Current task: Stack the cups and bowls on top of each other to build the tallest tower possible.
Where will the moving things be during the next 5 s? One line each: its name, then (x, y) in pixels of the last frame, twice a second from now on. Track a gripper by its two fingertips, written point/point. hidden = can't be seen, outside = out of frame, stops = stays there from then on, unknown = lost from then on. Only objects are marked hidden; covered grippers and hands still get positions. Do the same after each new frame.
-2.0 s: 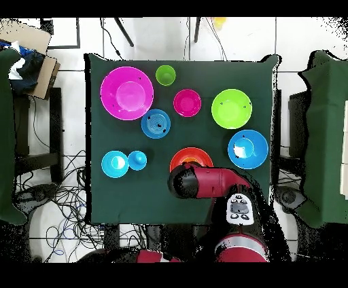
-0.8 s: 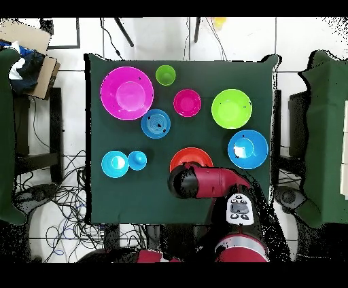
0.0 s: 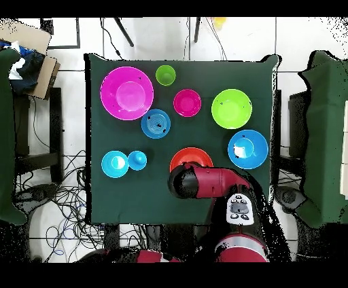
gripper: (195, 164)/(205, 166) (197, 163)/(207, 165) (201, 173)/(212, 176) (203, 175)/(215, 179) (207, 177)/(218, 182) (213, 173)/(223, 177) (212, 181)/(222, 184) (213, 191)/(223, 194) (213, 200)/(223, 204) (211, 196)/(221, 200) (212, 187)/(222, 190)

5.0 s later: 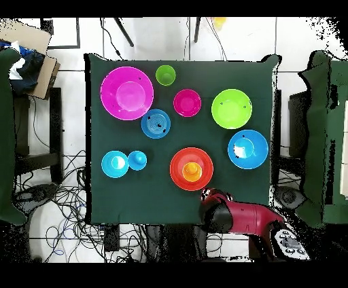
small orange cup: (192, 172) (192, 172) (192, 172) (192, 172) (192, 172) (192, 172) (192, 172) (192, 172) (192, 172) (188, 173) (183, 178)
gripper: (212, 187)/(222, 190) (215, 180)/(225, 182) (216, 173)/(226, 176) (223, 163)/(232, 165) (227, 159)/(236, 161) (221, 157)/(231, 159) (220, 158)/(230, 159) (229, 171)/(240, 172) (219, 170)/(230, 171) (196, 174)/(206, 174) (181, 183)/(191, 181)

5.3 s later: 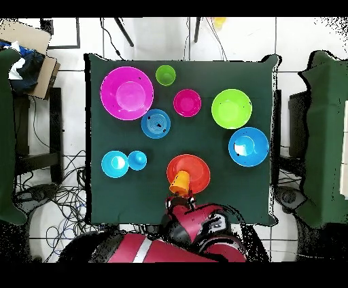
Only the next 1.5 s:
small orange cup: (181, 183) (193, 174) (197, 173) (197, 173)
red bowl: (188, 174) (189, 168) stops
gripper: (178, 192)/(188, 190) (199, 208)/(210, 208) (222, 209)/(233, 211) (217, 197)/(228, 199)

